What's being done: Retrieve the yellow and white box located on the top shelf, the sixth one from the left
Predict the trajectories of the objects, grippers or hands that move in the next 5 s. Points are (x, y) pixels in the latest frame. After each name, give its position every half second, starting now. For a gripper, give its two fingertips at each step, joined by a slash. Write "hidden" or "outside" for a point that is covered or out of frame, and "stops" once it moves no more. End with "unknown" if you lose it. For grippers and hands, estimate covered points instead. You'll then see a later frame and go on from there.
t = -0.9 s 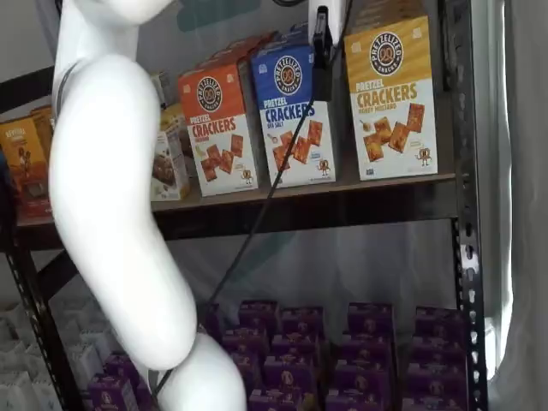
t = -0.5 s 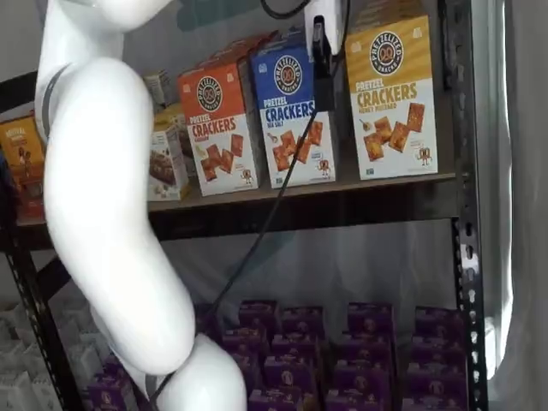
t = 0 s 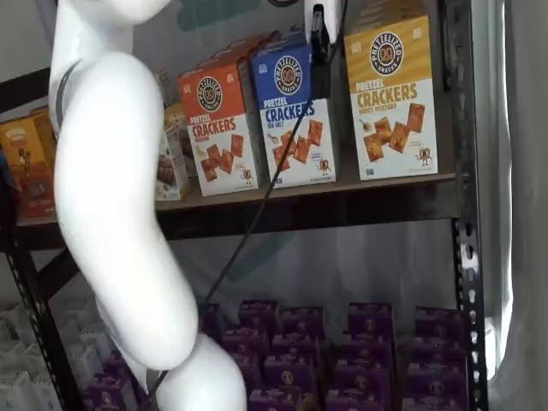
gripper: (321, 92)/(330, 73) (316, 72)/(325, 49) (313, 64)/(324, 33) (326, 51)/(336, 18) (338, 51)/(347, 17) (346, 50)/(354, 17) (352, 47)/(358, 18) (353, 53)/(358, 25) (358, 56)/(362, 31) (361, 59)/(365, 36) (361, 61)/(364, 40)

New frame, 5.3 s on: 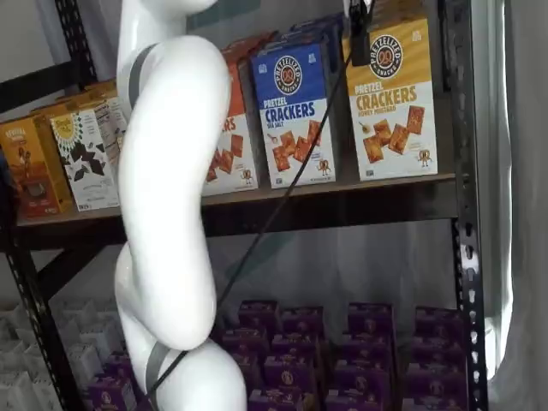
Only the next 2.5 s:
yellow and white cracker box: (390, 101) (390, 102) (390, 102) (385, 104) (380, 106) (377, 107)
gripper: (361, 62)/(365, 42) (361, 63)/(364, 46) (361, 63)/(364, 47) (360, 61)/(363, 46) (354, 60)/(358, 44) (340, 71)/(345, 55)

